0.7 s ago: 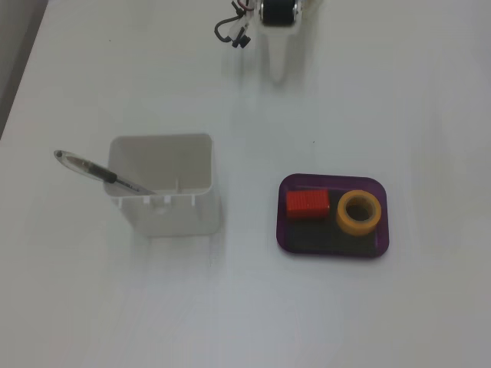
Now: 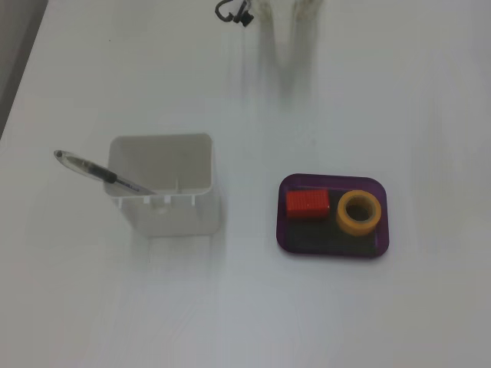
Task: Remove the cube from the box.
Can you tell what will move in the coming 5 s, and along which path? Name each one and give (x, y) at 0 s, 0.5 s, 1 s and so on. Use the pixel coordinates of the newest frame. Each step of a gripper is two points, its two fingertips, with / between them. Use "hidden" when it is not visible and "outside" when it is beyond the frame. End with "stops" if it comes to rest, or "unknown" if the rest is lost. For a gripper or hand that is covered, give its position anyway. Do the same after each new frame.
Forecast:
red block: (308, 204) (308, 204) (308, 204) (308, 204) (308, 204) (308, 201) (302, 168) (292, 118) (291, 84) (319, 95) (323, 112)
purple tray: (332, 215) (332, 215) (332, 215) (332, 215) (332, 215) (336, 215) (340, 217) stops
gripper: (284, 60)/(284, 60) (346, 84)/(347, 87) (348, 176)/(353, 199) (310, 185)/(310, 209) (310, 190)/(310, 215) (309, 197)/(309, 210) (317, 202)/(317, 208) (299, 135)/(298, 140) (293, 98)/(292, 103) (322, 103)/(322, 107) (328, 108)/(329, 116)

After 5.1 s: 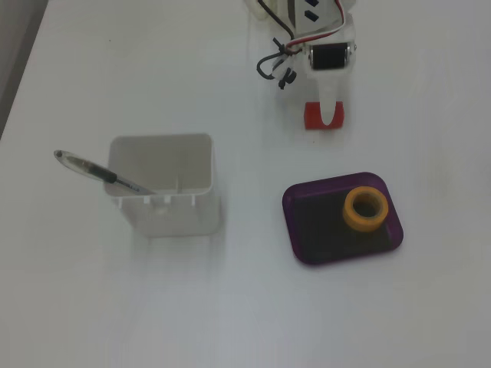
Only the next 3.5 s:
gripper: (328, 108)/(329, 120) (297, 93)/(296, 107) (276, 75)/(275, 83) (276, 81)/(274, 88) (276, 79)/(276, 79) stops

